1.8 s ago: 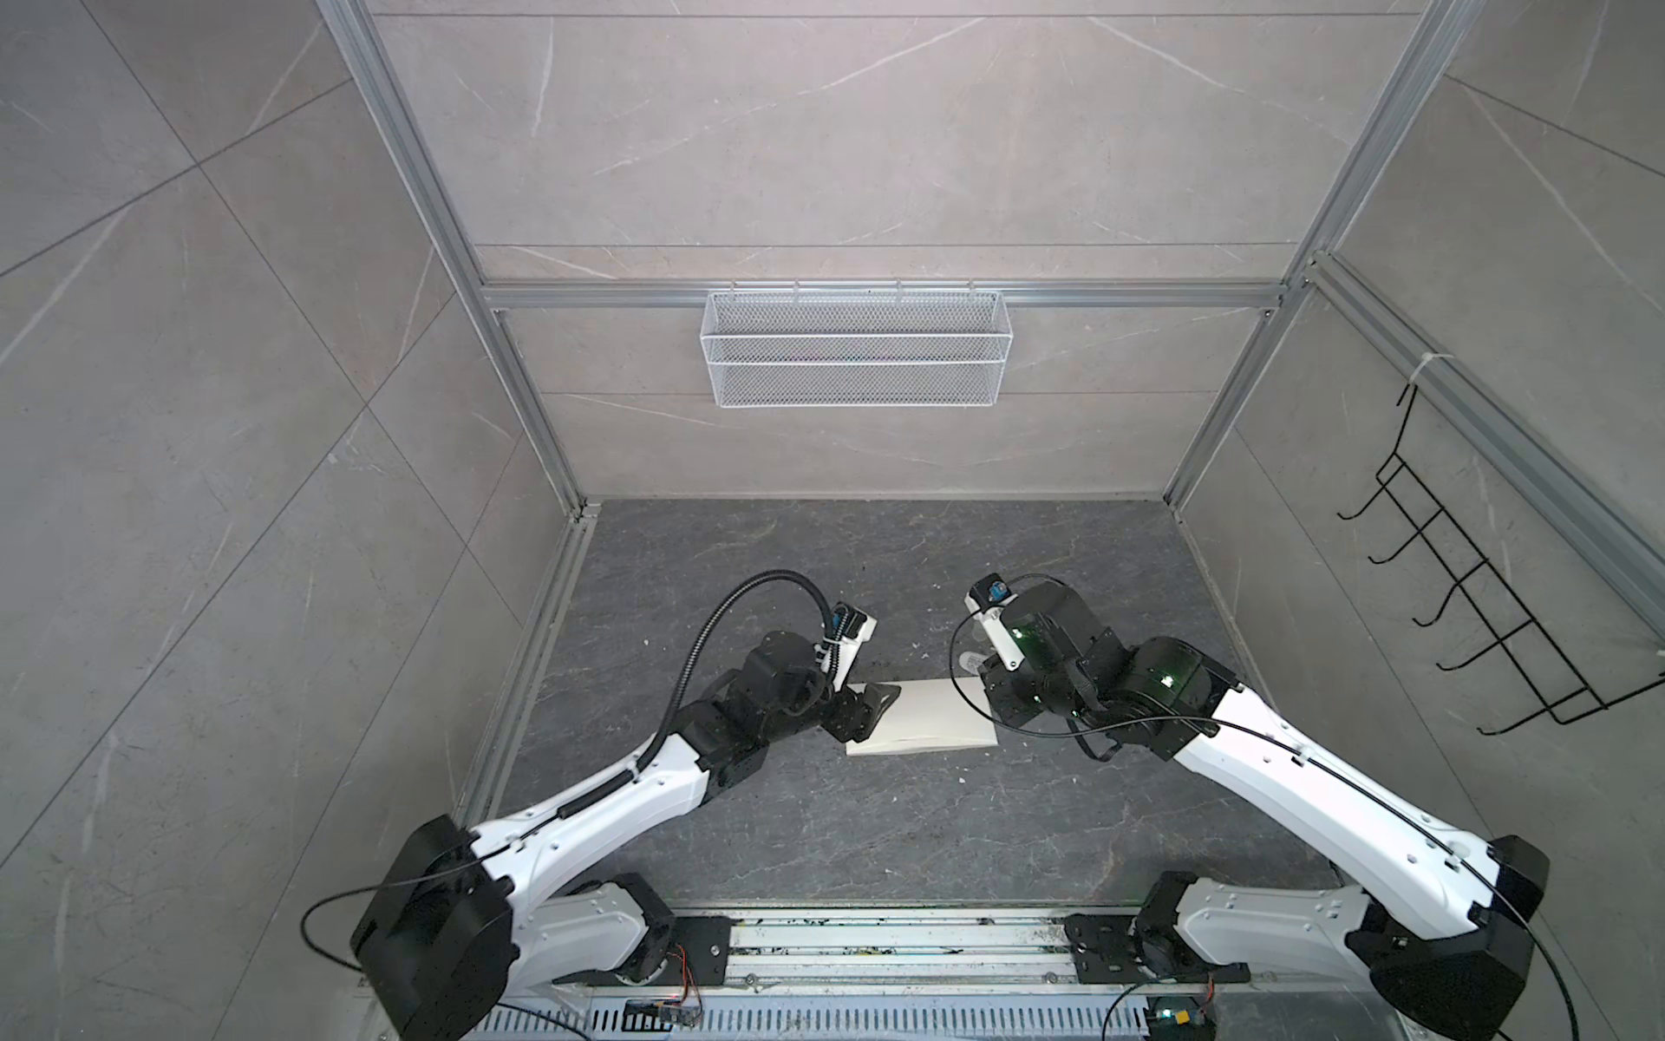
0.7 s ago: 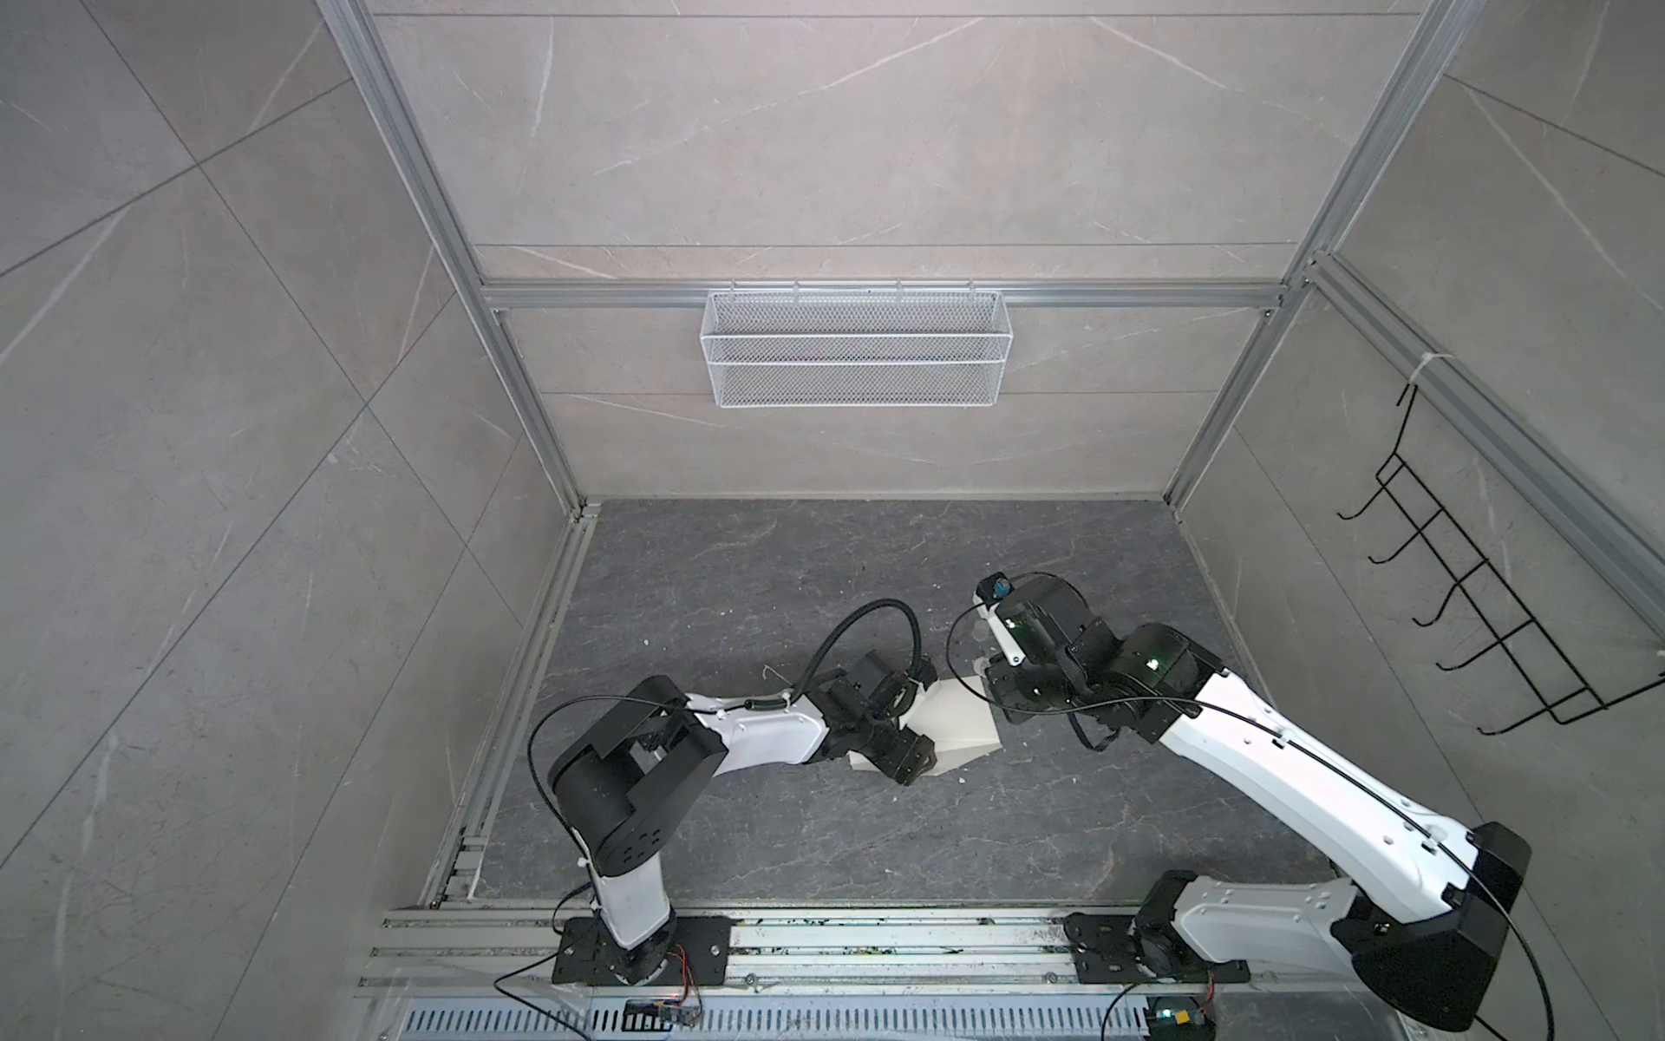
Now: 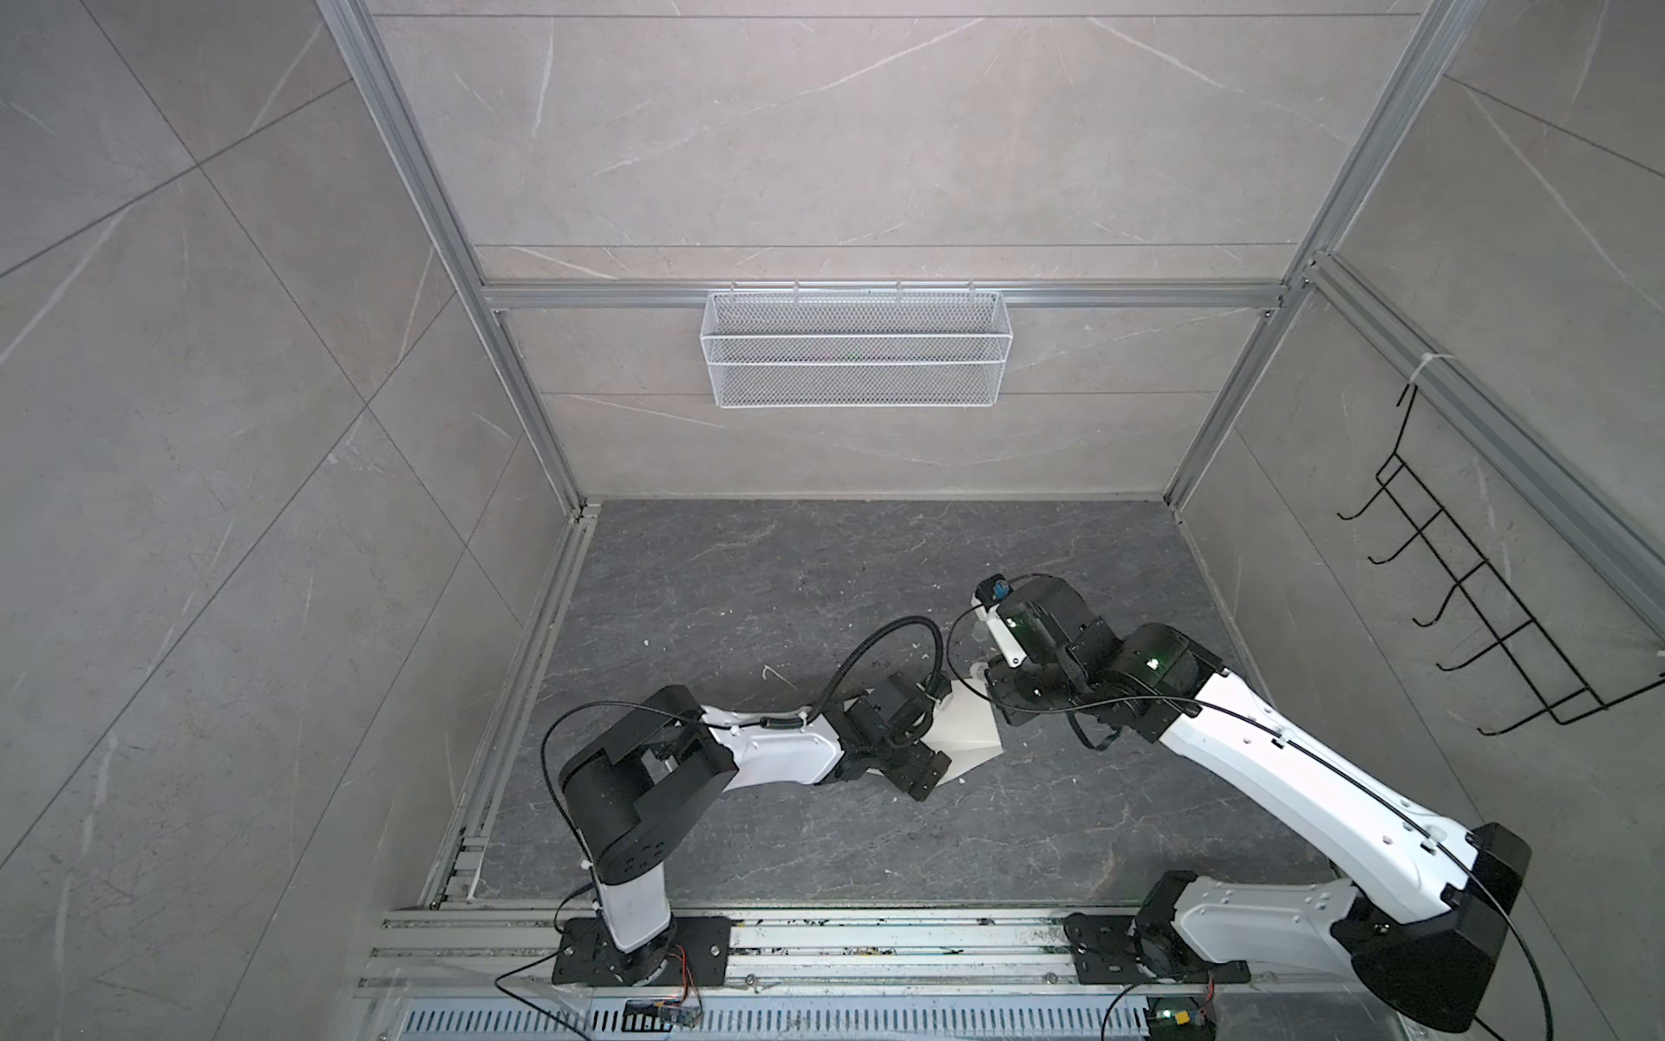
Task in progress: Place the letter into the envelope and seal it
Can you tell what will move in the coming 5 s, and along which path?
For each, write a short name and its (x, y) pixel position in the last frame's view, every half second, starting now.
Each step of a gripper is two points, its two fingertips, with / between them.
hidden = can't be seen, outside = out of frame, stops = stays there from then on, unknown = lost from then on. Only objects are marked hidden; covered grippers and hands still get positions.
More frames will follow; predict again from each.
white glue stick: (991, 674) (989, 679) (980, 681) (971, 684) (968, 685) (955, 697) (937, 713) hidden hidden hidden hidden
robot's left gripper: (898, 734)/(942, 773) (892, 738)/(940, 773) (868, 709)/(906, 728) (866, 750)/(893, 764) (890, 775)/(910, 787) (891, 757)/(908, 767) (872, 748)/(877, 749) stops
robot's right gripper: (992, 677)/(1008, 669) (990, 682)/(1005, 674) (969, 687)/(983, 678) (965, 687)/(980, 678) (970, 685)/(984, 677) (966, 697)/(980, 688) (928, 722)/(940, 711) (912, 731)/(924, 720) (904, 737)/(915, 726) stops

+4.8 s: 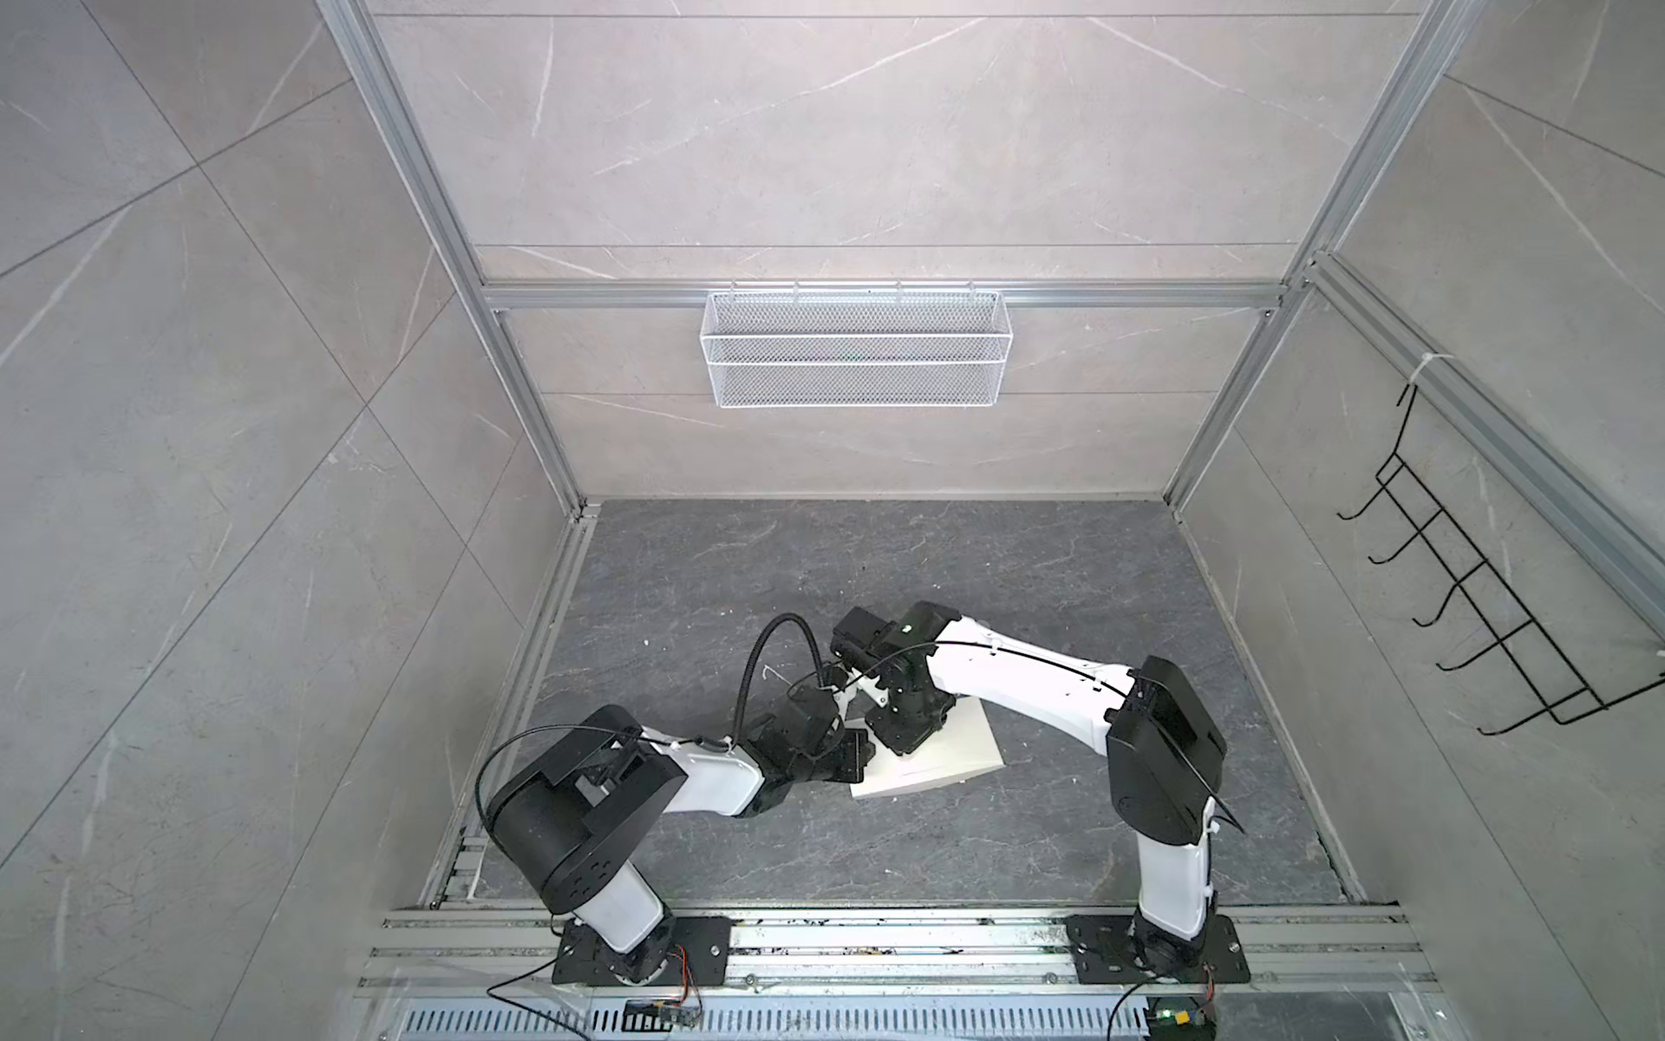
robot's right gripper: (903, 745)/(915, 734) (908, 743)/(920, 733) (914, 736)/(926, 727) (923, 726)/(936, 717) (932, 719)/(945, 711) (945, 711)/(958, 703) (956, 700)/(969, 693) (950, 671)/(963, 663) (919, 705)/(932, 696) stops

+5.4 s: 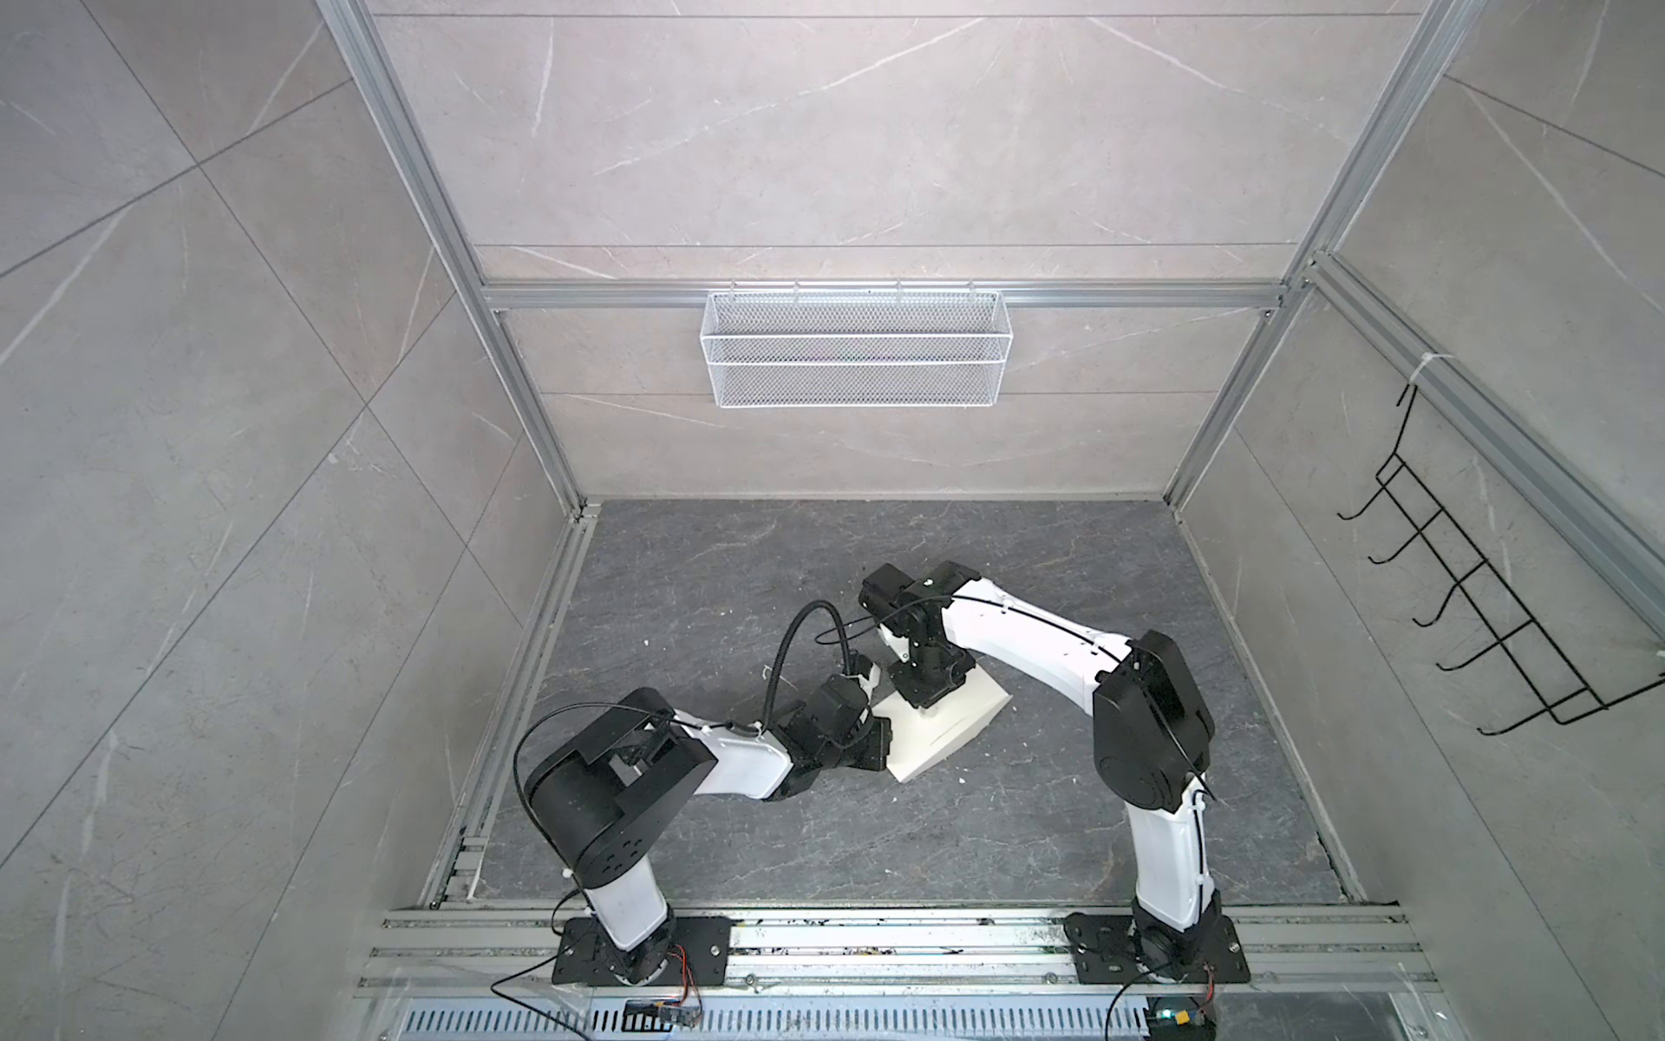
white glue stick: hidden (931, 684) (942, 677) (950, 669) (960, 666) (970, 647) (976, 628) (965, 607) (950, 593) (932, 602) (914, 609)
robot's left gripper: (886, 738)/(887, 738) (887, 737)/(888, 737) (887, 736)/(889, 736) (887, 736)/(889, 736) (887, 736)/(889, 736) (888, 736)/(889, 736) (867, 661)/(905, 668) (889, 631)/(912, 602) (921, 628)/(930, 591) (934, 611)/(937, 587) (934, 597)/(939, 586)
robot's right gripper: (927, 701)/(939, 692) (936, 692)/(949, 684) (947, 683)/(960, 676) (955, 674)/(967, 667) (958, 668)/(972, 662) (967, 637)/(981, 632) (974, 621)/(989, 616) (967, 609)/(979, 603) (956, 601)/(967, 595) (933, 615)/(944, 608) (927, 618)/(947, 606)

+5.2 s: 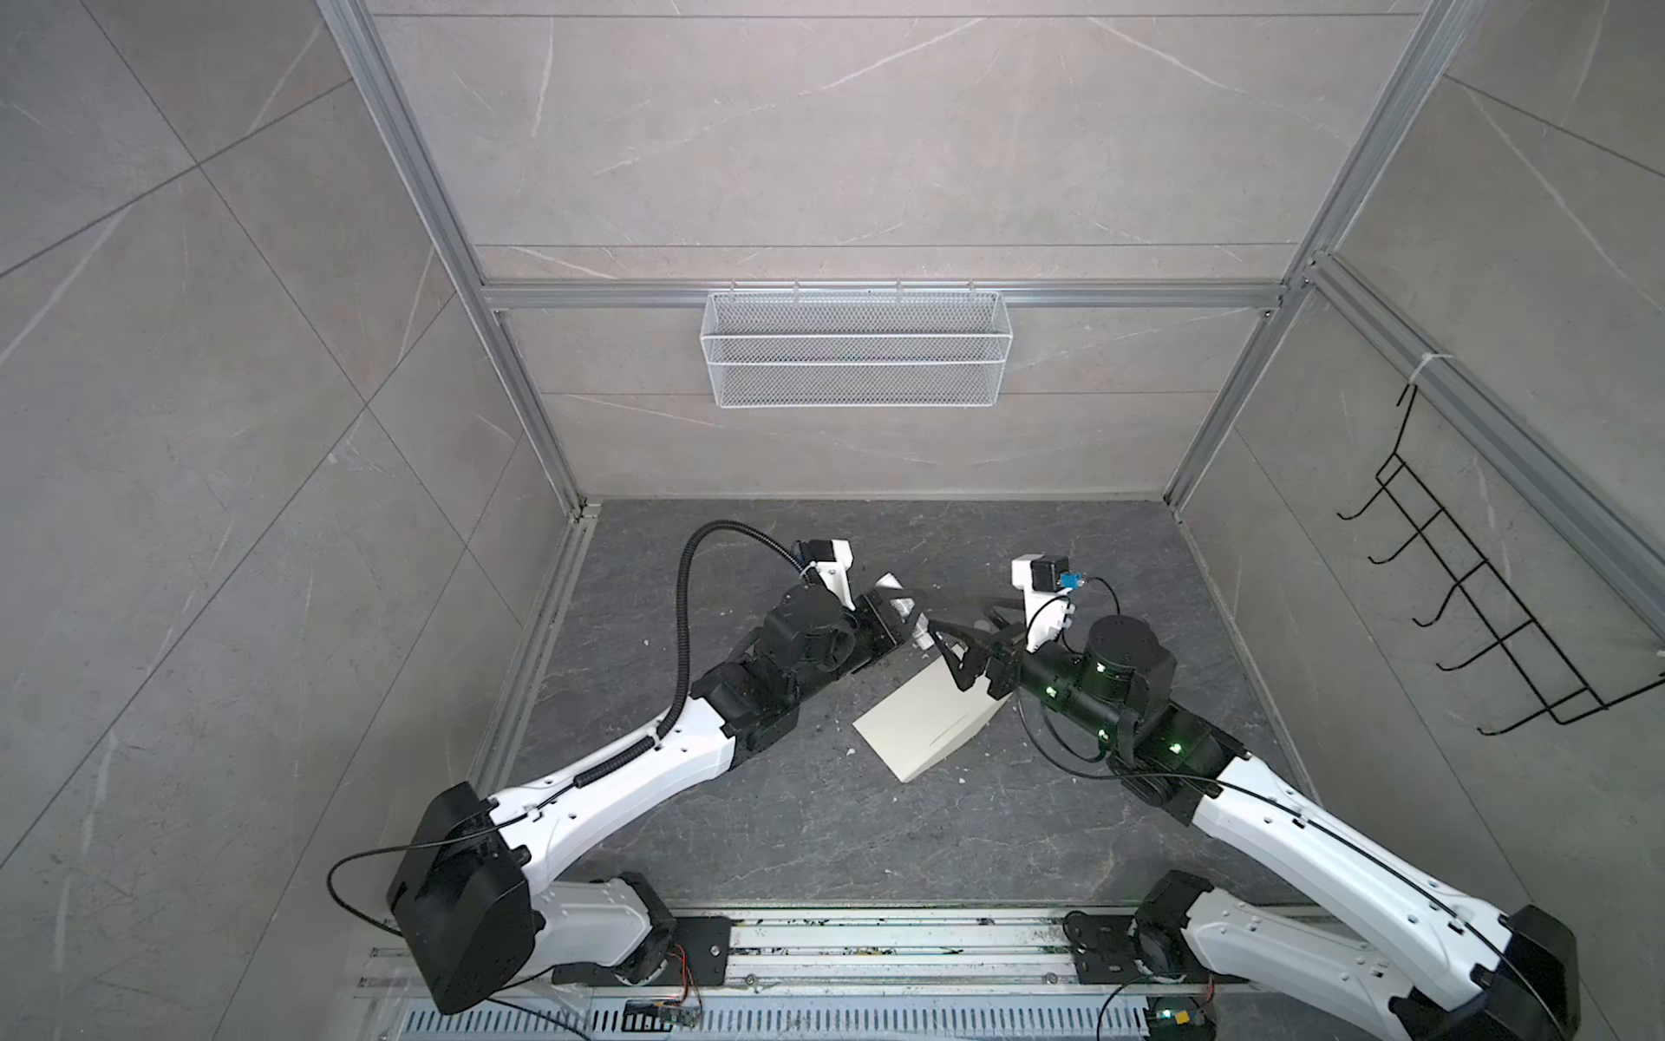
white glue stick: (905, 612) (866, 648) (860, 661) (859, 666) (858, 666) (856, 669) (857, 677) (861, 691) (865, 699) stops
robot's left gripper: (913, 603)/(923, 595) (869, 636)/(884, 639) (865, 650)/(881, 655) (863, 655)/(879, 660) (862, 656)/(877, 662) (860, 658)/(875, 664) (857, 679)/(872, 683) (860, 693)/(875, 697) (870, 695)/(884, 699) (875, 706)/(889, 708) (877, 707)/(891, 709)
robot's right gripper: (929, 624)/(978, 602) (985, 640)/(1042, 638) (985, 668)/(1039, 683) (966, 705)/(1009, 727) (961, 718)/(982, 733) (964, 714)/(965, 714) (954, 694)/(955, 694) (933, 691)/(957, 688) (976, 681)/(985, 681) (976, 697)/(977, 698) (945, 700)/(946, 701)

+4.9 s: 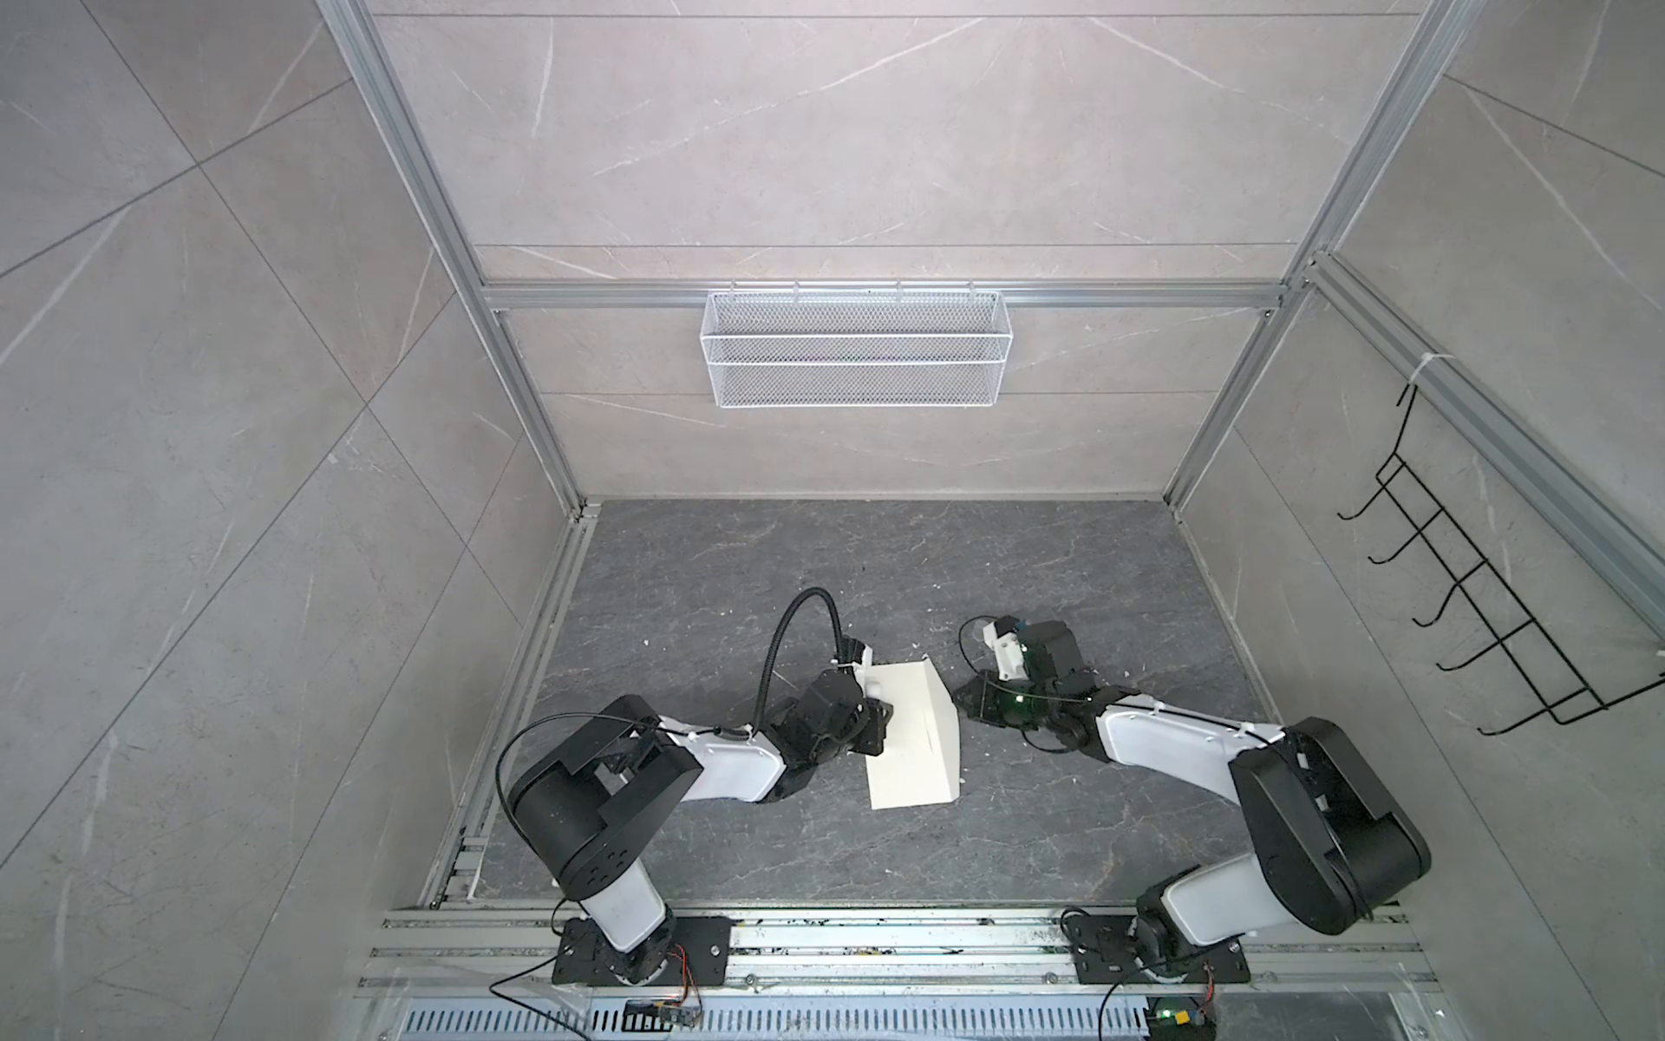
robot's right gripper: (953, 697)/(954, 698) (926, 711)/(926, 711) (907, 727)/(908, 727) (895, 727)/(895, 728) (896, 729)/(897, 729) (906, 710)/(907, 710) (924, 705)/(925, 705) (927, 732)/(928, 732) (912, 734)/(913, 734) (903, 731)/(904, 731) (909, 743)/(910, 743)

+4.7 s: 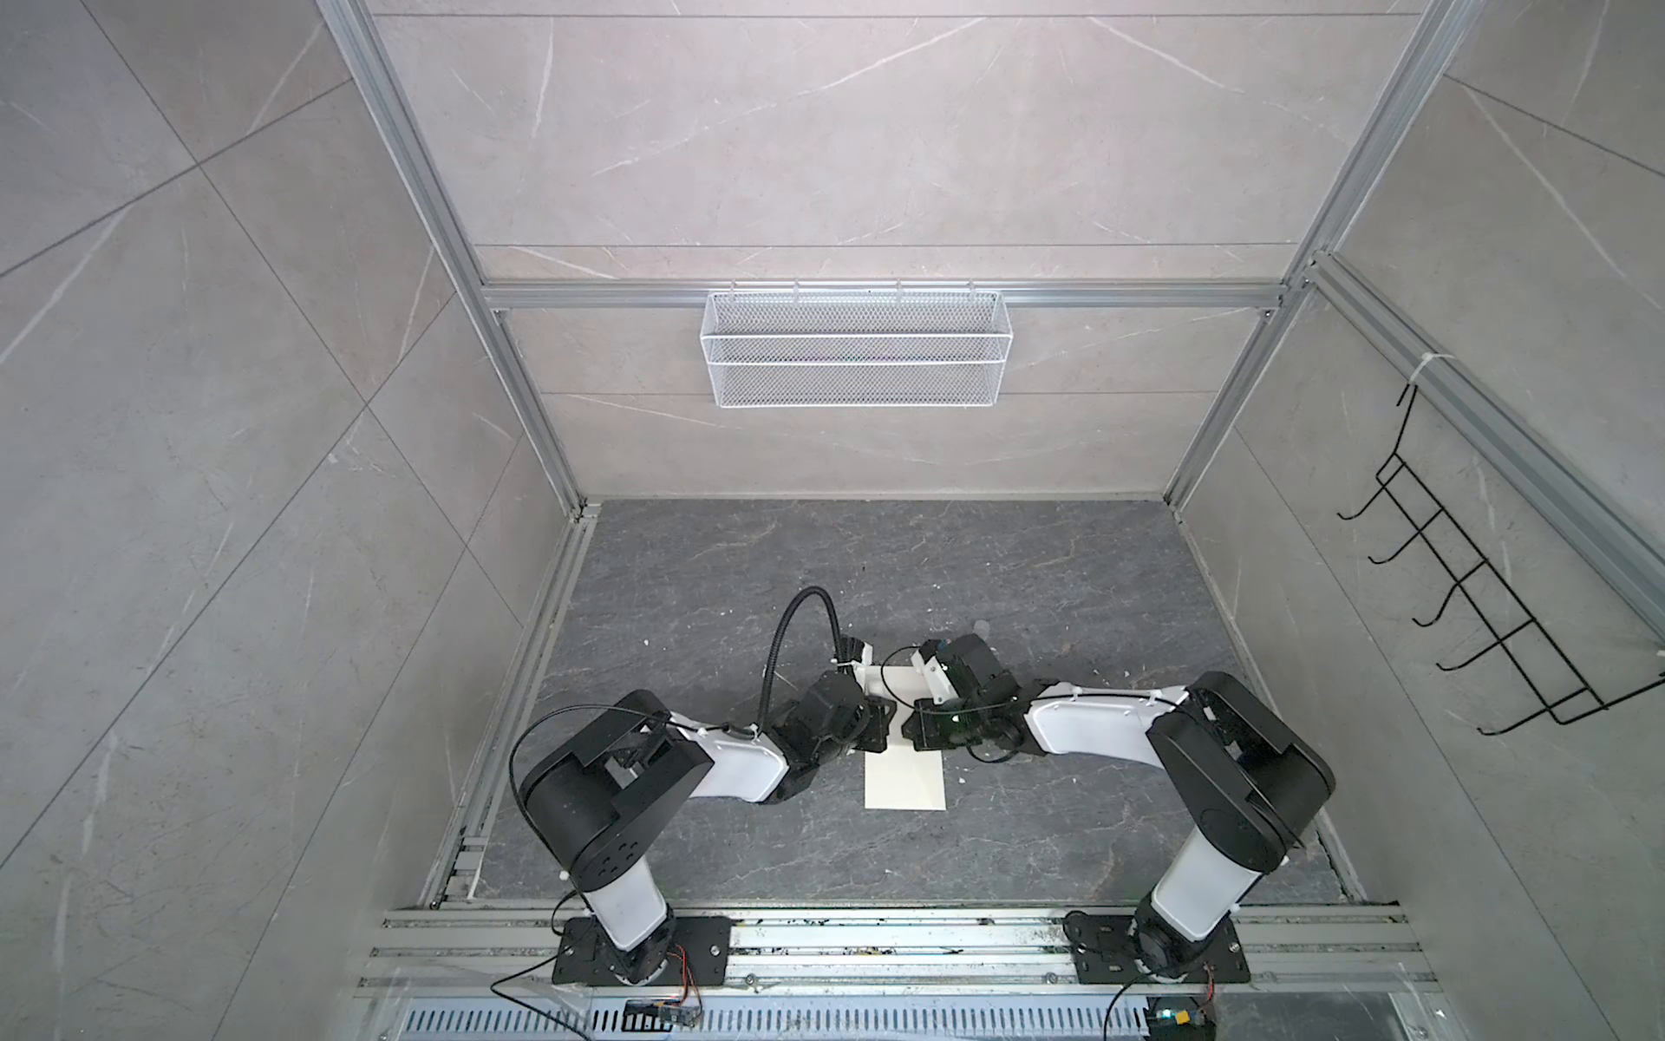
white glue stick: (871, 705) (873, 705) (874, 705) (875, 705) (877, 703) (880, 687) (887, 653) (898, 648) stops
robot's left gripper: (880, 705)/(893, 706) (881, 704)/(894, 705) (881, 703)/(895, 705) (881, 703)/(895, 704) (880, 702)/(894, 704) (887, 679)/(900, 681) (894, 642)/(906, 643) (908, 639)/(917, 639) stops
robot's right gripper: (904, 733)/(905, 733) (915, 754)/(915, 754) (918, 762)/(919, 762) (909, 727)/(910, 727) (920, 704)/(922, 704) (922, 646)/(949, 643) (925, 678)/(946, 669) (916, 686)/(927, 672) (911, 686)/(920, 674) (904, 687)/(910, 678) (900, 683)/(905, 677)

